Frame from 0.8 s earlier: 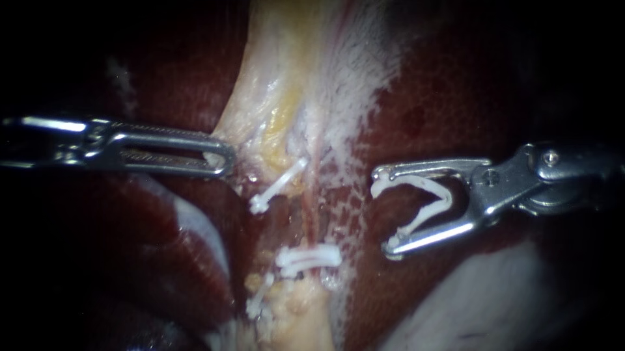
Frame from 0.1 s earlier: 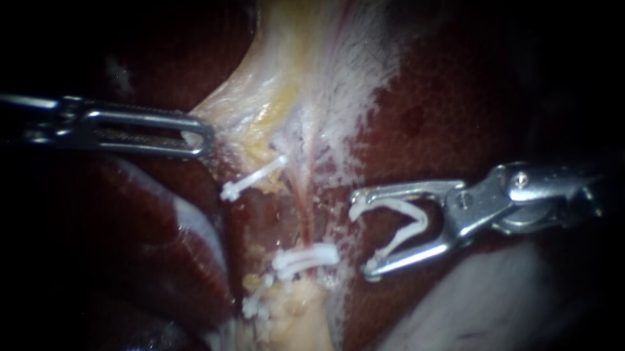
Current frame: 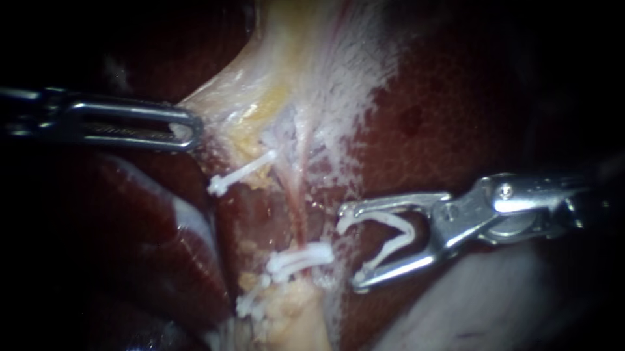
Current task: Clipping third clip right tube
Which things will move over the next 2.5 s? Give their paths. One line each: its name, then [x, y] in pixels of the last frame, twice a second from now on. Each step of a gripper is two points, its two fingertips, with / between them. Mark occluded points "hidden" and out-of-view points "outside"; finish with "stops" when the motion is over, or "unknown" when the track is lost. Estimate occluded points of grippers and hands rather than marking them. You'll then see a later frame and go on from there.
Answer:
white surgical clip: [378, 238] [350, 231] [325, 228] [308, 236] stops
pale yellow gallbladder tissue: [266, 97] [264, 104] [263, 109] stops
left gripper: [199, 134]/[195, 124] [198, 151]/[194, 141] [198, 166]/[193, 154] stops
right gripper: [340, 210]/[353, 287] [317, 202]/[325, 275] [294, 198]/[298, 268] [275, 211]/[282, 279] [269, 219]/[273, 267] [270, 225]/[270, 254]

